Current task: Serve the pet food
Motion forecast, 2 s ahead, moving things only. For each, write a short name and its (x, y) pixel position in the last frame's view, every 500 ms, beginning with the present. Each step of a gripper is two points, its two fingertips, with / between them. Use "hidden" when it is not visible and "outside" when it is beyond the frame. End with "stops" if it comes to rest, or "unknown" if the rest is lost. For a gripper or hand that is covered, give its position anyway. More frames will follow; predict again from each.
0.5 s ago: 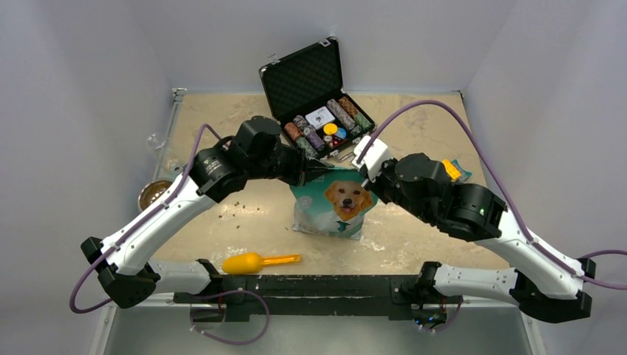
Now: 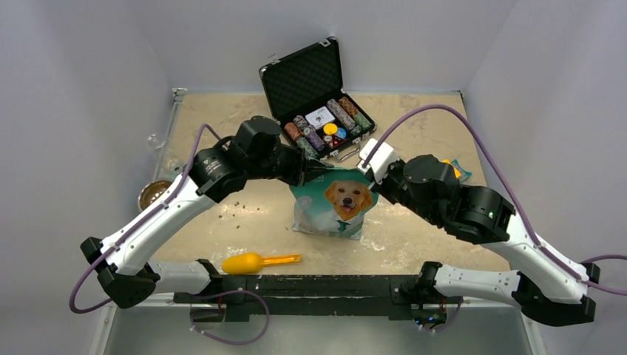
robot's left gripper: (331, 167)/(331, 167) (326, 168)/(326, 168) (316, 166)/(317, 139) (195, 107)/(194, 83) (116, 129)/(142, 116)
robot's right gripper: (374, 170)/(376, 167) (406, 167)/(420, 154) (414, 163)/(450, 147) (485, 89)/(542, 94) (499, 100)/(548, 102)

